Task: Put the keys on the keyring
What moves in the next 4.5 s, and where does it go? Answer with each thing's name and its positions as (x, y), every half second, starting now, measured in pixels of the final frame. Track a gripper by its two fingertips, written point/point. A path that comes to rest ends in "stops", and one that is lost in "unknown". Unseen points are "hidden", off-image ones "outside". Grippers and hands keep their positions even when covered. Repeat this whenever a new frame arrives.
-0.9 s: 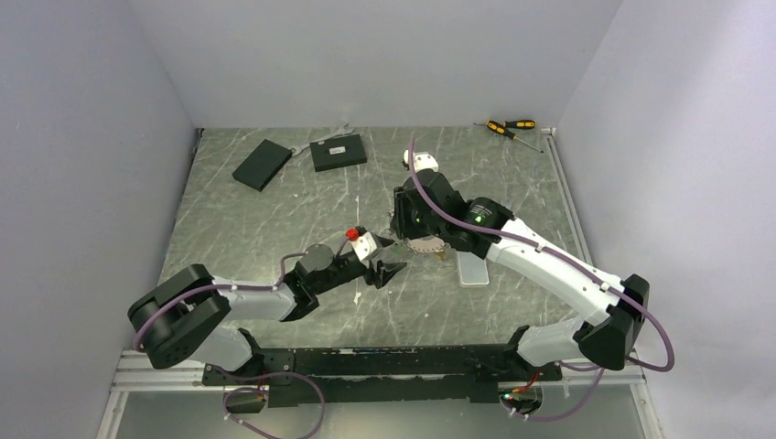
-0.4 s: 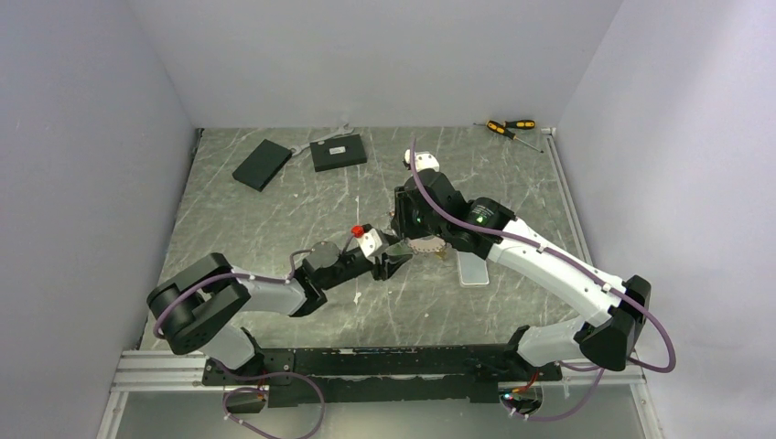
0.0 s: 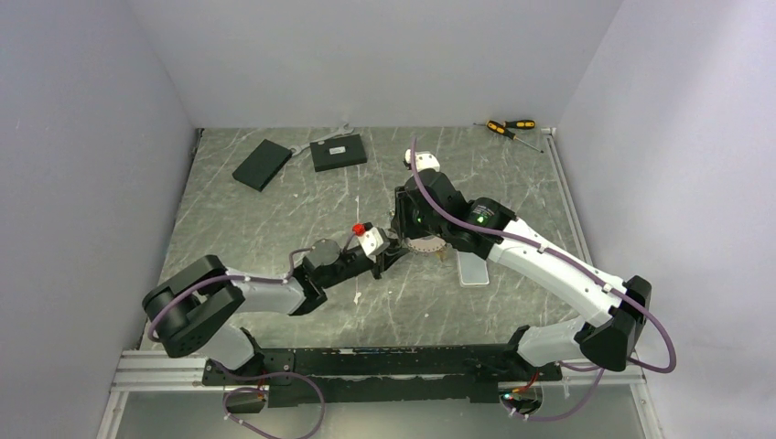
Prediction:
large keyring with tagged keys: (422, 234) (422, 234) (367, 267) (384, 199) (357, 196) (347, 216) (348, 222) stops
robot's left gripper: (408, 245)/(409, 248) (395, 245)/(397, 249) (389, 245)/(391, 250) (387, 186)/(390, 189) (346, 213)/(350, 214) (331, 233)/(336, 234) (319, 248)/(343, 253) (277, 205)/(314, 214) (249, 203)/(290, 211) (248, 207)/(289, 214)
robot's right gripper: (395, 223)/(405, 221) (396, 223)/(406, 221) (396, 218)/(422, 214) (423, 217)/(452, 214) (435, 222)/(465, 220) (432, 225)/(462, 221) (433, 227)/(464, 224) (436, 211)/(475, 207) (449, 193)/(488, 194) (446, 191)/(483, 194)

